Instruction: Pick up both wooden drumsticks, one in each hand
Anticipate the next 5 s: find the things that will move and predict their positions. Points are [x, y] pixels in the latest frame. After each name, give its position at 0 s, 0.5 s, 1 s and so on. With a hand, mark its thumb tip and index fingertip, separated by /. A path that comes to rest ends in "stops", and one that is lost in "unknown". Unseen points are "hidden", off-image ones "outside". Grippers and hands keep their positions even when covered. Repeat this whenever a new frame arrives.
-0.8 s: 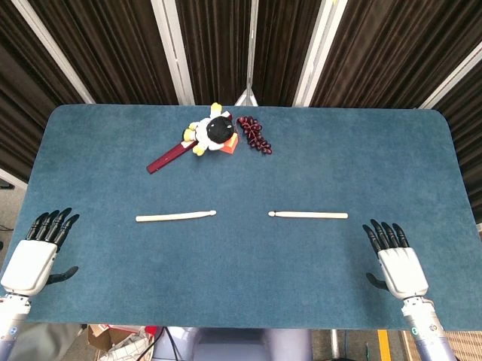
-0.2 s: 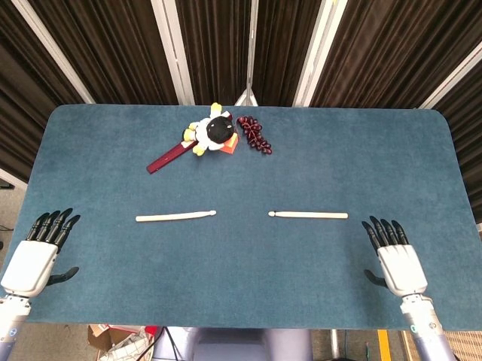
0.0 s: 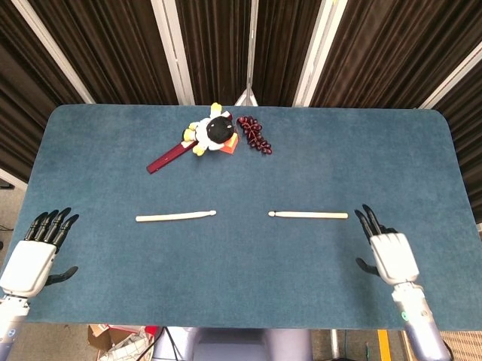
wooden drumstick: [308, 215] [308, 215] [308, 215] [308, 215] [308, 215] [308, 214] [309, 212] [307, 205] [309, 204] [311, 203] [313, 202]
left robot hand: [78, 267]/[78, 215] [78, 267]/[78, 214] [78, 266]/[79, 214] [79, 266]/[80, 214] [79, 266]/[80, 214] [79, 266]/[80, 214] [79, 266]/[80, 214] [84, 256]/[87, 204] [120, 234]/[125, 198] [149, 222]/[155, 198] [159, 225]/[165, 205]
right robot hand: [356, 259]/[355, 210] [328, 235]/[327, 212] [321, 226]/[320, 209] [320, 222]/[320, 209] [322, 221]/[322, 210] [325, 220]/[325, 210] [325, 221]/[325, 211] [323, 215]/[325, 206] [325, 215]/[326, 206] [327, 215]/[328, 206] [329, 214]/[330, 205]

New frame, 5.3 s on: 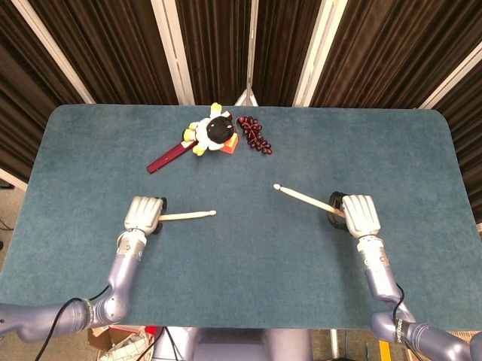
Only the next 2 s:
wooden drumstick: [314, 202] [315, 202] [314, 202] [303, 194] [280, 178]
wooden drumstick: [176, 217] [177, 219] [181, 213] [200, 197] [229, 187]
left robot hand: [160, 226]/[164, 208] [170, 225]/[173, 214] [174, 221]/[177, 210] [191, 206]/[194, 195] [218, 196]/[221, 185]
right robot hand: [329, 214]/[331, 205] [330, 214]/[331, 205] [329, 213]/[330, 204] [320, 206]/[321, 196] [300, 191]/[301, 181]

